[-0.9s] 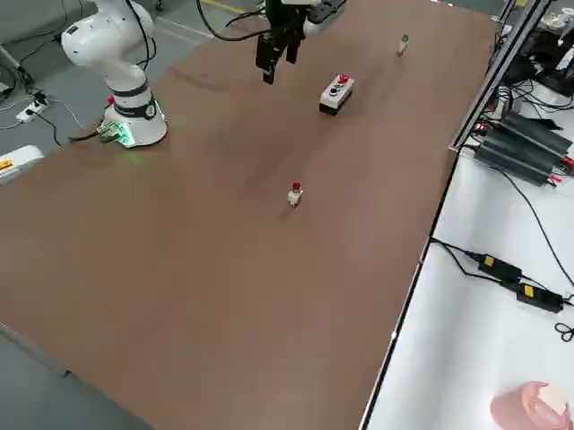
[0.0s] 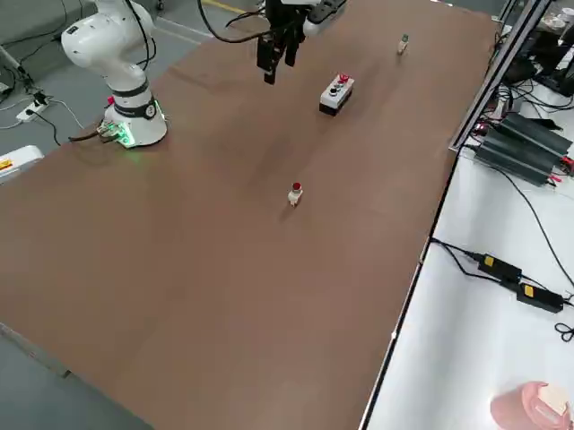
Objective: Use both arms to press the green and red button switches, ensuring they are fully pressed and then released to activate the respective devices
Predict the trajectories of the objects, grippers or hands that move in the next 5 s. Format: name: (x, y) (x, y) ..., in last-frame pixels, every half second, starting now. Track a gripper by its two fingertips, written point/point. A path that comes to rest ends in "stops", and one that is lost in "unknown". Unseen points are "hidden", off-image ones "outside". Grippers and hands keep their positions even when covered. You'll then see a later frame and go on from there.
robot's left gripper: outside outside outside (409, 9)/(410, 9) (409, 25)/(409, 25) (408, 32)/(408, 32) stops
robot's right gripper: (271, 82)/(289, 66) (281, 80)/(285, 76) (306, 106)/(307, 105) (324, 156)/(325, 155) (314, 173)/(315, 172) (303, 179)/(303, 178) (298, 177)/(298, 177) (297, 181)/(297, 180) (297, 183)/(297, 183) stops

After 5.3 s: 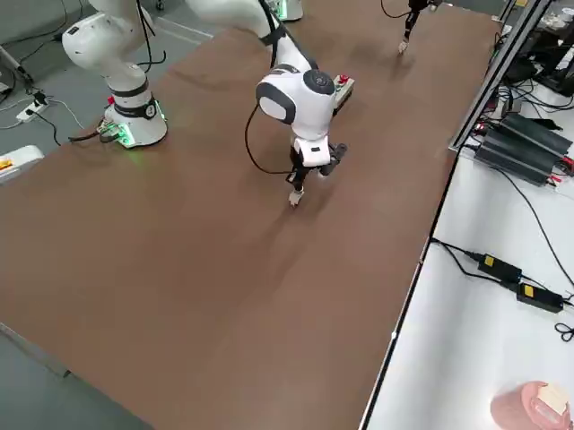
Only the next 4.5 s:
robot's left gripper: (407, 35)/(407, 35) (406, 35)/(406, 35) (405, 33)/(405, 33) (409, 27)/(409, 27) (421, 2)/outside outside outside outside stops
robot's right gripper: (299, 185)/(299, 185) (298, 185)/(298, 184) (296, 184)/(297, 183) (295, 183)/(296, 182) (296, 181)/(296, 181) (303, 166)/(304, 166) (313, 158)/(323, 145) (315, 143)/(332, 123) (294, 100)/(314, 80) (278, 58)/(299, 40)

